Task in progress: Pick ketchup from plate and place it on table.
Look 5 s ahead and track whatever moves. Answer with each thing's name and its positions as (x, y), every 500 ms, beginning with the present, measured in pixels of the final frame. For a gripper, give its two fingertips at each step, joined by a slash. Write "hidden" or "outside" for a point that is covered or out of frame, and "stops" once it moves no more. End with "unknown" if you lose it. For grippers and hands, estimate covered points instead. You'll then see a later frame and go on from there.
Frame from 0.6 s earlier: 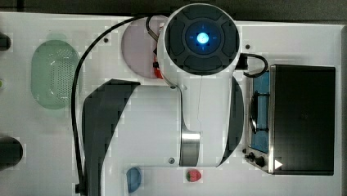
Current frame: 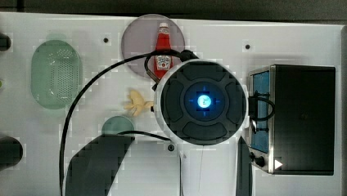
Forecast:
gripper: (197, 123)/(169, 96) (192, 109)/(166, 85) (188, 87)/(163, 70) (186, 79)/(161, 69) (183, 68)/(159, 63) (181, 62)/(159, 59) (176, 56)/(155, 54) (172, 55)/(157, 53) (171, 55)/(157, 53) (181, 58)/(162, 55) (198, 74)/(176, 68)

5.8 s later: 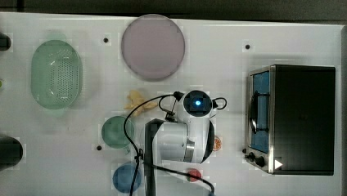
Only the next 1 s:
gripper: (192, 127)/(177, 122) (191, 118)/(174, 113) (194, 102)/(170, 95)

